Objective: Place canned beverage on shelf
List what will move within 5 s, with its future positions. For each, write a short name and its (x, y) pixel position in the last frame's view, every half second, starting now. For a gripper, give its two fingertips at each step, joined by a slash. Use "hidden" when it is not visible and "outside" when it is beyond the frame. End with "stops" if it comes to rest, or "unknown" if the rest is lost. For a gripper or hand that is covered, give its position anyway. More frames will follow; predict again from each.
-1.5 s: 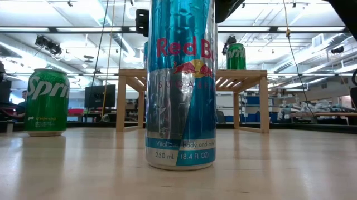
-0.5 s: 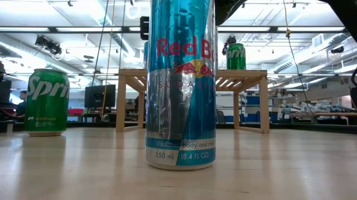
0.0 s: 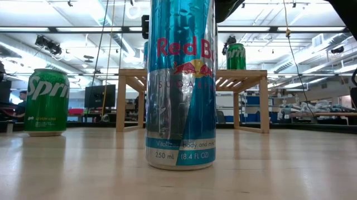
robot's right gripper: (168, 42)/(187, 43) (168, 42)/(187, 42) (168, 42)/(187, 42) (167, 42)/(189, 42) (164, 42)/(189, 41) (166, 33)/(191, 32) (162, 11)/(187, 10) outside outside outside outside

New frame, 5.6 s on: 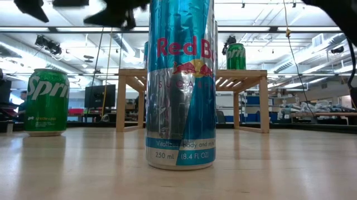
green Sprite can: (47, 102) (47, 102) (47, 102) (47, 102) (46, 102) (45, 102) (48, 102) (56, 103) (63, 103) (67, 103) (70, 102)
robot's left gripper: (48, 23)/(34, 1) (44, 43)/(31, 22) (55, 56)/(45, 36) (58, 54)/(50, 33) (61, 52)/(52, 32) stops
robot's right gripper: (56, 2)/(86, 21) (43, 39)/(74, 53) (39, 51)/(70, 63) (35, 63)/(66, 73) (39, 69)/(65, 79) (38, 71)/(62, 80) (45, 79)/(66, 85) (51, 84)/(71, 88) (62, 85)/(81, 89) (71, 82)/(90, 87) (72, 84)/(92, 90)

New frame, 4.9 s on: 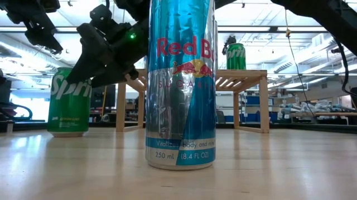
green Sprite can: (70, 102) (69, 102) (69, 102) (69, 102) (69, 102) (69, 102) (67, 102) (66, 102) (67, 102) (76, 92) (112, 55)
robot's right gripper: (72, 82)/(91, 88) (59, 68)/(84, 79) (53, 60)/(79, 73) (54, 64)/(80, 76) (56, 70)/(81, 81) (58, 71)/(83, 82) (58, 73)/(81, 84) (63, 83)/(84, 90) (65, 84)/(84, 90) (74, 83)/(93, 87) (101, 43)/(116, 52)

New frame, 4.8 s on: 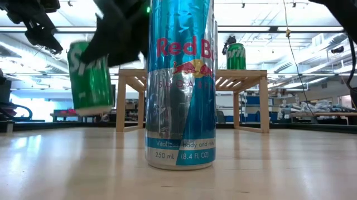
green Sprite can: (90, 78) (145, 21) hidden (234, 0) (252, 5) (250, 33) (245, 47) (243, 51) stops
robot's left gripper: (62, 51)/(54, 30) (62, 51)/(54, 30) (61, 52)/(53, 31) (58, 53)/(51, 32) (55, 55)/(49, 34) (67, 47)/(61, 25) (67, 47)/(61, 25) (66, 48)/(61, 25) (66, 48)/(61, 25) (66, 48)/(61, 25) (64, 50)/(57, 28)
robot's right gripper: (86, 61)/(103, 68) (137, 9)/(149, 20) outside outside outside (249, 21)/(256, 28) (243, 38)/(251, 44) (240, 42)/(248, 48) (240, 43)/(248, 50) (240, 26)/(247, 35) outside/(255, 10)

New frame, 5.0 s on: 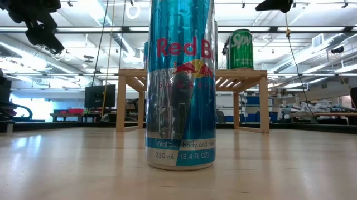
blue and silver Red Bull can: (181, 82) (181, 82) (181, 82) (181, 82) (181, 82) (181, 82) (181, 82) (181, 82) (181, 82) (181, 82) (178, 71)
robot's left gripper: (64, 50)/(57, 28) (75, 55)/(66, 28) (91, 36)/(78, 1) (110, 48)/(97, 9) (132, 22)/outside (148, 7)/outside (177, 12)/outside (181, 32)/outside (198, 58)/outside (195, 68)/(210, 5) (198, 62)/(206, 22)
robot's right gripper: outside/(255, 10) outside/(265, 14) outside/(260, 27) outside/(257, 24) stops

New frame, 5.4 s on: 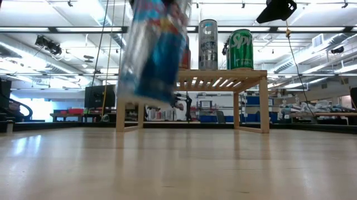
blue and silver Red Bull can: (155, 42) (141, 0) (131, 0) (126, 8) (124, 22) (141, 37) (146, 46) (144, 48) stops
robot's left gripper: (180, 30)/outside outside outside outside (130, 19)/(128, 9) (145, 35)/(146, 24) (151, 46)/(152, 36) (149, 49)/(151, 39) (150, 48)/(152, 40) (151, 48)/(153, 38) (153, 34)/(155, 24)
robot's right gripper: outside/(259, 23) outside/(262, 23) outside/(249, 4) outside/(246, 4) stops

